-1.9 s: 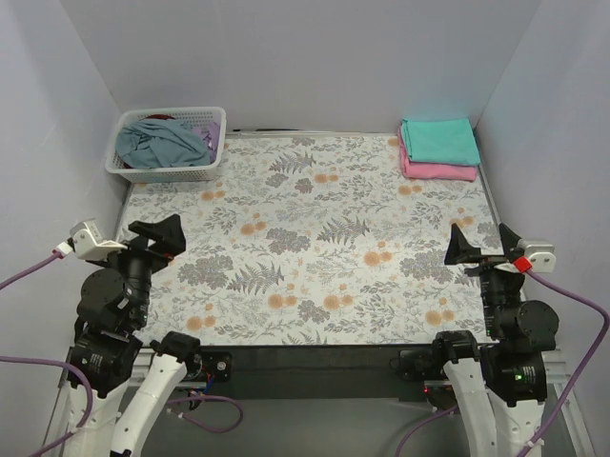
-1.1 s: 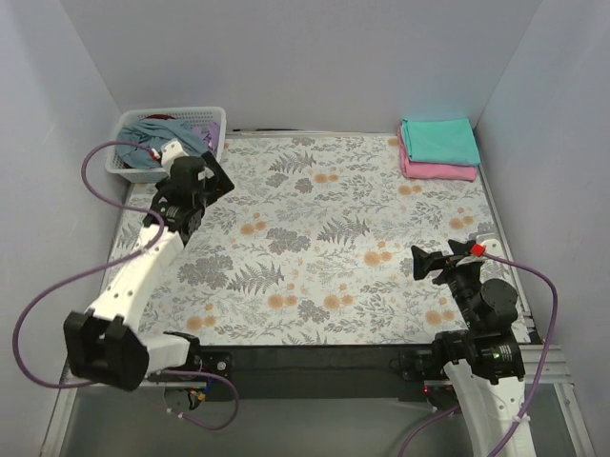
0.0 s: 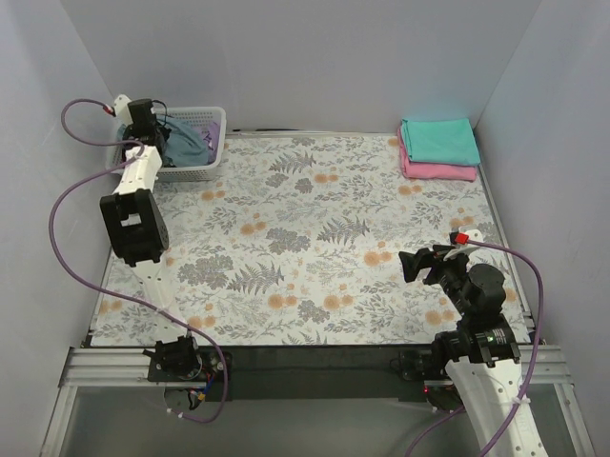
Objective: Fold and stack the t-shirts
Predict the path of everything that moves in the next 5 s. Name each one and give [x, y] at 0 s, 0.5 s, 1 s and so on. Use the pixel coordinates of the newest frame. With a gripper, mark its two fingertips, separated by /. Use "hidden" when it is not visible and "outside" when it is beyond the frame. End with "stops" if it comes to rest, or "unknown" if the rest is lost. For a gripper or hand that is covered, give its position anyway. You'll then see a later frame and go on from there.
grey-blue t-shirt: [165, 142] [211, 111] [323, 191] [308, 266] [301, 294] [301, 294] [312, 301] [318, 307] stops
robot's left gripper: [161, 128]/[161, 128] [214, 64]/[214, 64] [290, 130]/[292, 128] [239, 236]/[255, 220] [235, 264]/[247, 246] [224, 268]/[236, 250] [226, 270]/[238, 251] [241, 267]/[251, 249] [245, 258]/[255, 242] [251, 258]/[260, 243] [262, 253]/[263, 251]
robot's right gripper: [401, 251]/[432, 245] [400, 251]/[432, 244] [401, 238]/[434, 228] [381, 254]/[407, 246] [347, 283]/[369, 273] [319, 251]/[340, 244] [349, 263]/[349, 263] [362, 272]/[373, 267] [357, 222]/[368, 219] [350, 222]/[361, 218] [346, 219]/[357, 215]

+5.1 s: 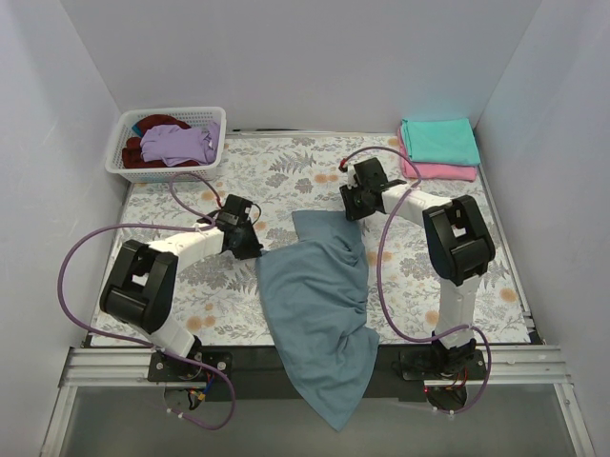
grey-blue t-shirt: [319, 308] [279, 243] [310, 189] [313, 221] [301, 239] [301, 239] [305, 227] [307, 214] stops
robot's left gripper: [263, 252]/[263, 252] [232, 201]/[232, 201] [179, 82]/[179, 82] [166, 210]/[166, 207] [182, 237]/[181, 221] [233, 251]/[237, 241] [232, 254]/[234, 247] [235, 224]/[239, 213] [200, 231]/[206, 209] [202, 251]/[208, 230] [202, 251]/[208, 230]
robot's right gripper: [347, 217]/[354, 214] [381, 195]/[381, 195] [450, 102]/[450, 102] [437, 208]/[440, 207] [419, 223]/[434, 219] [382, 237]/[396, 236] [371, 239]/[383, 241] [380, 205]/[395, 207] [286, 238]/[295, 230] [257, 267]/[263, 260] [257, 270]/[258, 269]

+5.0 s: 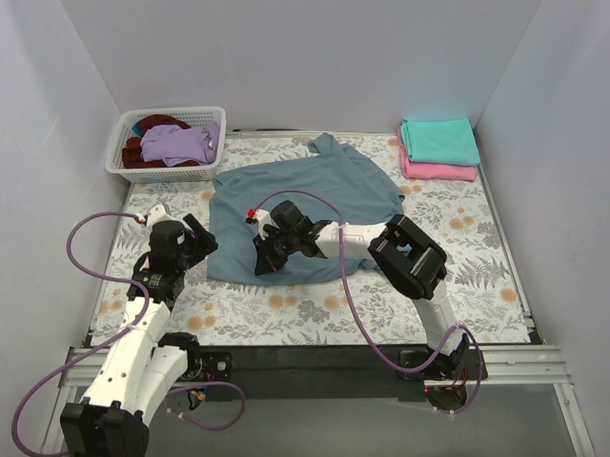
grey-blue t-shirt: [307, 213] [303, 220] [298, 228] [298, 228] [302, 226] [311, 221] [316, 216] [316, 216] [316, 216] [316, 216] [319, 225]
robot's left gripper: [202, 251]/[209, 230] [195, 253]/[200, 232] [191, 254]/[196, 233] [204, 254]/[210, 235] [227, 272]/[230, 260] [240, 239]/[243, 229] [215, 264]/[219, 248] [210, 280]/[215, 263] [209, 264]/[215, 248] stops
robot's right gripper: [255, 272]/[255, 272] [241, 304]/[241, 304] [246, 317]/[249, 307] [296, 251]/[310, 241] [342, 233]/[359, 231] [369, 216]/[385, 220] [348, 241]/[369, 235] [392, 237]/[414, 240] [398, 244]/[402, 245] [387, 259]/[387, 259] [363, 327]/[376, 327]

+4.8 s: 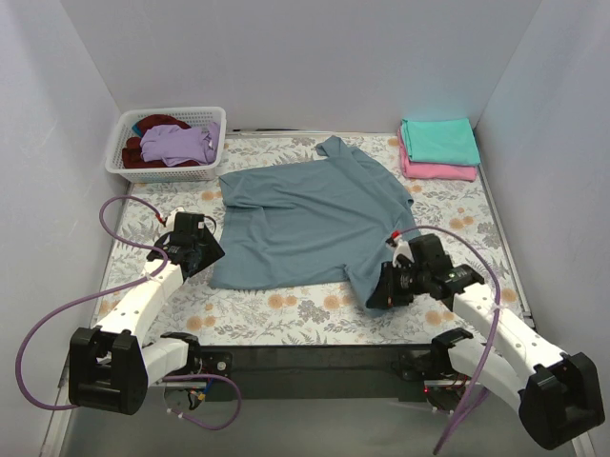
grey-blue t-shirt: [316, 221] [324, 233] stops
robot's left gripper: [211, 264]/[217, 249] [211, 265]/[218, 249] [212, 264]/[218, 248] [213, 264]/[220, 248] [216, 282]/[221, 265] [214, 272]/[215, 257] [227, 281]/[228, 269] [220, 299]/[220, 288] [219, 285]/[218, 271] [213, 284]/[213, 275] [215, 282]/[214, 274]
robot's right gripper: [368, 303]/[371, 303] [372, 297]/[390, 296] [401, 269]/[419, 274] [413, 240]/[433, 248] [374, 266]/[397, 265] [364, 282]/[385, 278] stops

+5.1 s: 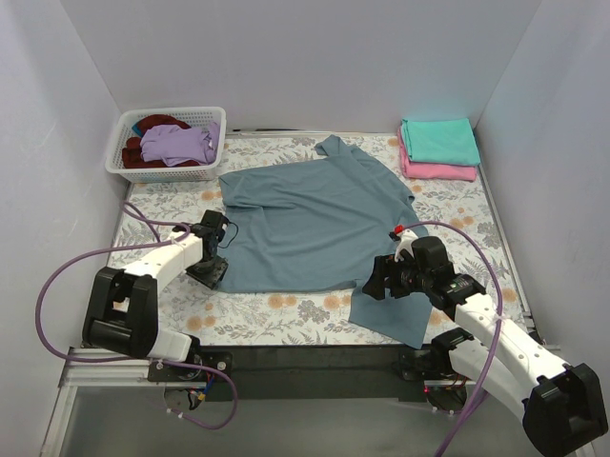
robot's left gripper: [215, 282]/[214, 276] [214, 280]/[214, 280] [211, 268]/[211, 268] [207, 279]/[207, 279] [204, 280]/[204, 280] [200, 289]/[200, 289] [198, 291]/[198, 291] [196, 293]/[196, 290] [218, 268]/[218, 259] [223, 277]/[223, 269] [215, 255]/[215, 243]
robot's right gripper: [363, 288]/[383, 283] [363, 288]/[383, 283] [372, 283]/[395, 280] [393, 275]/[418, 277] [398, 272]/[421, 277] [370, 259]/[387, 259] [339, 290]/[351, 286] [350, 302]/[361, 299] [351, 303]/[364, 300] [351, 303]/[364, 300] [342, 290]/[357, 286]

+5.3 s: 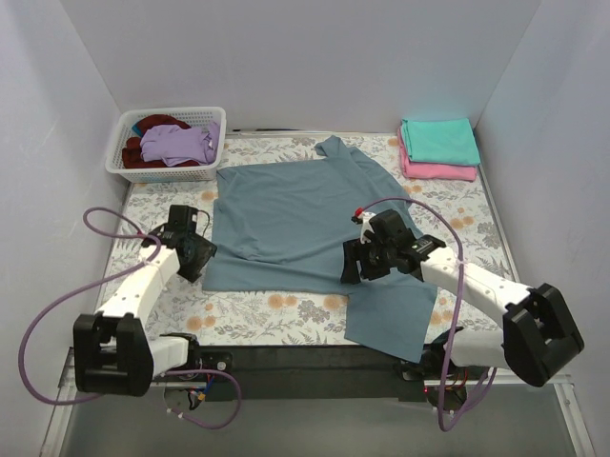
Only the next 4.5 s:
grey-blue t-shirt: [323, 238] [323, 238] [323, 239] [322, 240] [322, 239] [323, 238] [324, 237] [324, 237] [324, 234] [324, 200]
robot's left gripper: [206, 270]/[205, 252] [205, 297]/[205, 283] [208, 290]/[207, 277] [206, 288]/[206, 288] [199, 275]/[199, 275] [202, 265]/[202, 265] [203, 258]/[203, 258] [203, 256]/[203, 256] stops
robot's right gripper: [341, 280]/[360, 274] [352, 281]/[372, 275] [354, 284]/[375, 279] [357, 282]/[378, 277] [389, 276]/[412, 279] [403, 276]/[426, 280] [411, 290]/[429, 297] [408, 307]/[425, 315] [405, 309]/[415, 313] [411, 288]/[411, 288]

